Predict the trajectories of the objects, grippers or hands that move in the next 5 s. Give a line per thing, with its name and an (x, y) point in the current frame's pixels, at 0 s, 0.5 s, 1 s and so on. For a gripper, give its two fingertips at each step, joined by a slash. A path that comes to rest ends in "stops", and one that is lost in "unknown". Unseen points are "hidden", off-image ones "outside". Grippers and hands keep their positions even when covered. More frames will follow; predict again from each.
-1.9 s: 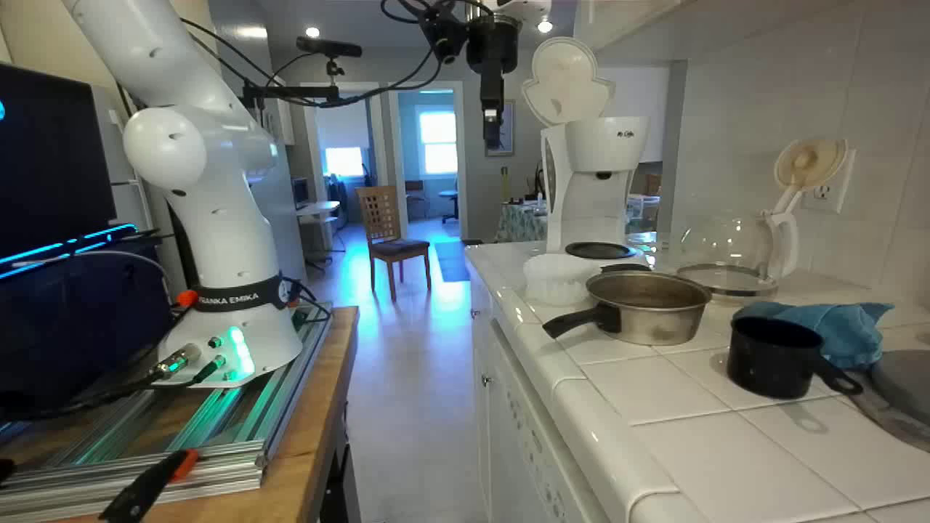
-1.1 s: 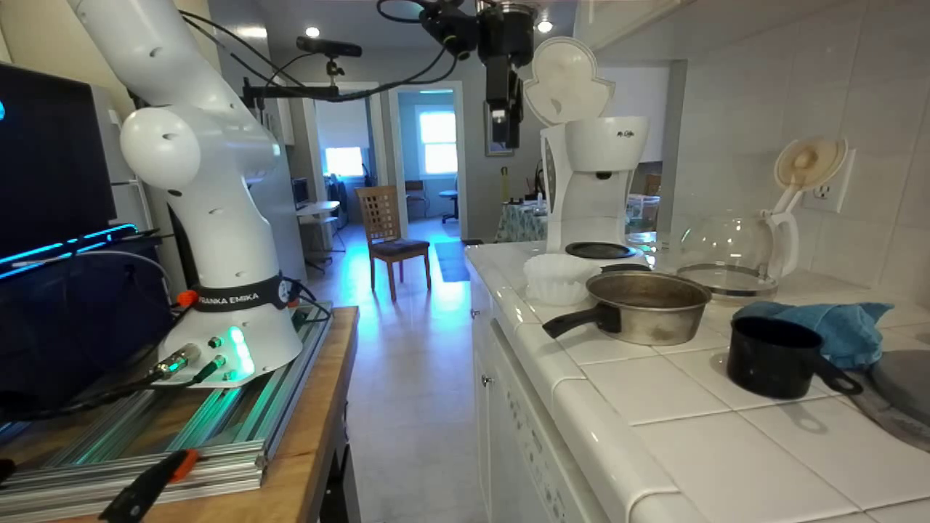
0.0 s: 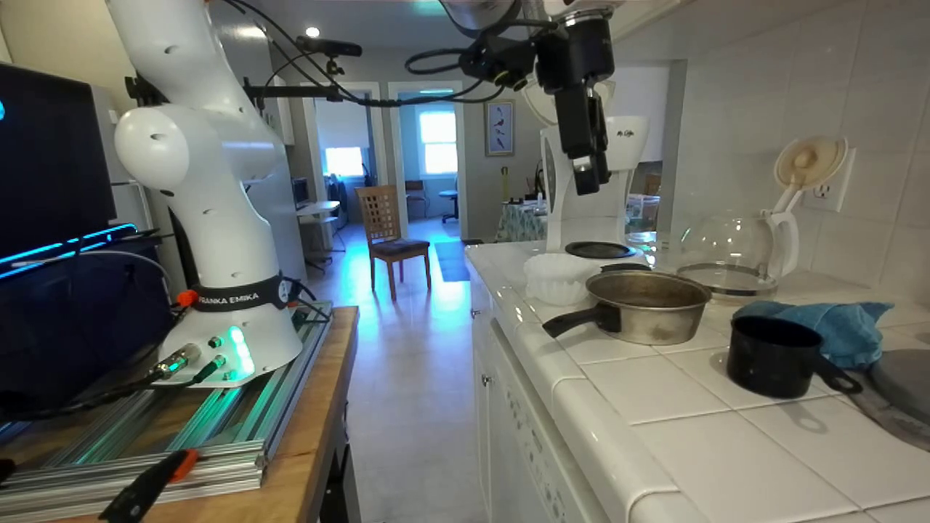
gripper: (590, 193)/(601, 185) (590, 192)/(600, 185) (606, 201)/(627, 191) (673, 231)/(699, 213) (737, 267)/(755, 240) (786, 292)/(798, 260) (811, 340)/(818, 300) (820, 361)/(824, 319) (828, 376)/(830, 332) (825, 380)/(828, 338) (832, 375)/(835, 341)

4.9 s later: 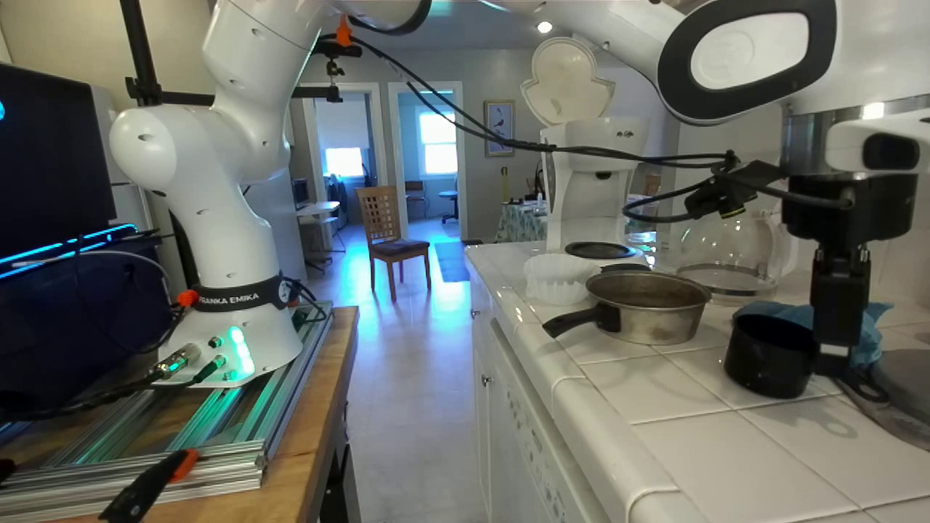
black measuring cup: (779, 357) (776, 357) (771, 355) (766, 353) (761, 350) (752, 307) (722, 272) (696, 250) (698, 242) (699, 234) (696, 218)
gripper: (830, 376)/(833, 340) (828, 378)/(832, 338) (816, 383)/(821, 353) (820, 379)/(822, 368) (824, 369)/(826, 358) (822, 317)/(821, 309) (784, 265)/(779, 262) (754, 239)/(745, 243) (752, 223)/(743, 232) (749, 210)/(742, 221) (732, 194)/(727, 207)

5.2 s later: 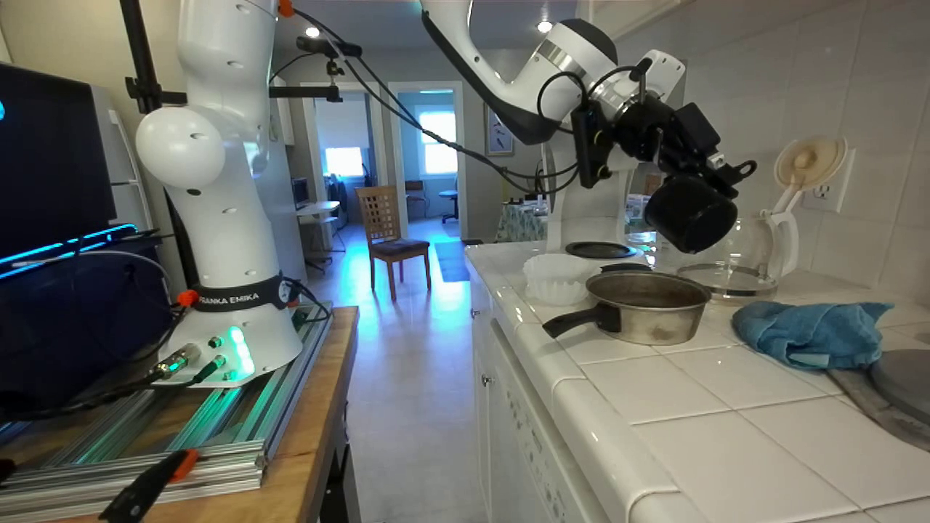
black measuring cup: (695, 211) (698, 194) (679, 192) (671, 183) (678, 174) (686, 170) (687, 170) (682, 166) (677, 156) stops
gripper: (736, 181)/(732, 195) (739, 160)/(736, 176) (716, 160)/(715, 176) (703, 151)/(704, 168) (714, 140)/(715, 157) (722, 135)/(723, 153) (720, 146)/(720, 164) (714, 141)/(716, 159) (706, 128)/(709, 146) stops

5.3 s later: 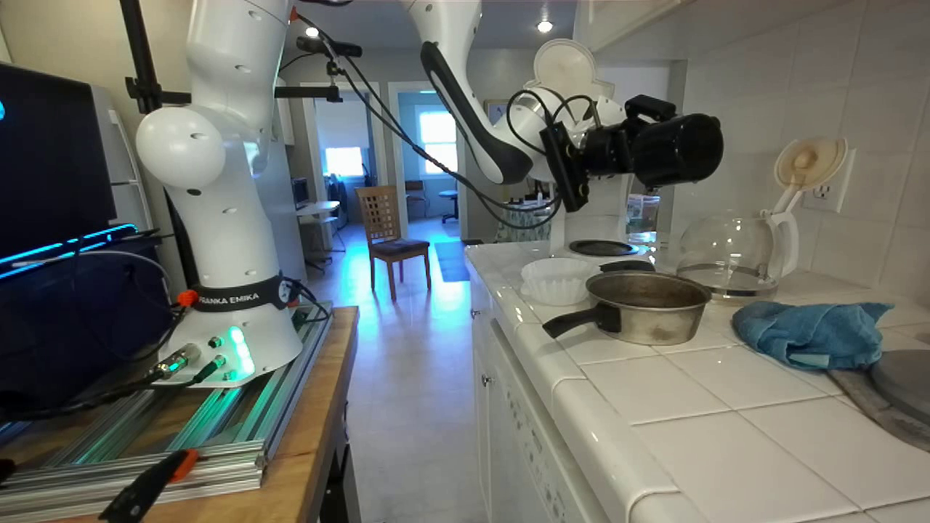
black measuring cup: (677, 150) (680, 150) (679, 163) (687, 160) (698, 198) (690, 237) (674, 259) (674, 276) (678, 302) (681, 328) (690, 341)
gripper: (707, 123)/(710, 142) (709, 122)/(713, 141) (716, 130)/(717, 149) (731, 128)/(727, 147) (755, 164)/(743, 179) (741, 209)/(724, 217) (714, 236)/(697, 239) (716, 247)/(697, 249) (706, 281)/(686, 279) (724, 307)/(701, 303) (743, 315)/(720, 310)

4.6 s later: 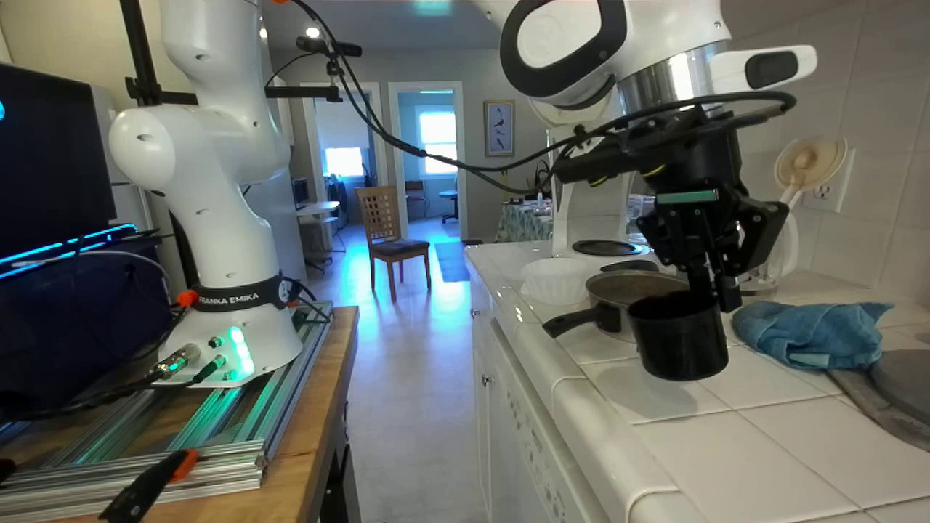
black measuring cup: (682, 333) (692, 344) (692, 352) (695, 361) (718, 379) (735, 384) stops
gripper: (729, 309)/(706, 305) (744, 318)/(721, 313) (736, 336)/(714, 329) (738, 339)/(715, 332) (759, 342)/(713, 327) (797, 332)/(707, 308) (836, 310)/(738, 289) (843, 304)/(744, 285) (910, 271)/(785, 270) outside/(814, 280) outside/(861, 308)

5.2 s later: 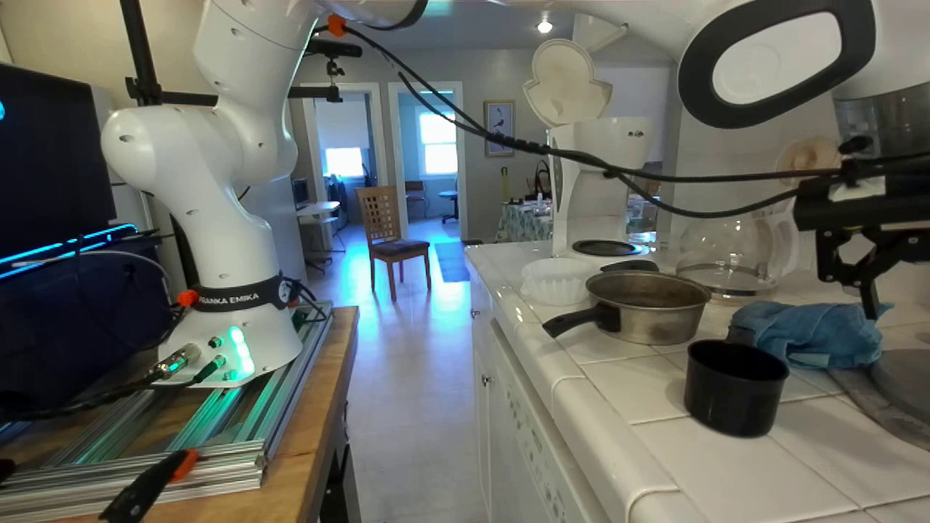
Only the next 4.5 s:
metal pot lid: (924, 386) (924, 386) (924, 386) (924, 386) (925, 385) (927, 363) (928, 307) (909, 280) (848, 275) (790, 275)
gripper: outside/(877, 317) outside/(899, 338) outside/(910, 350) outside outside outside outside outside (874, 241)/(842, 246) (781, 243)/(756, 246)

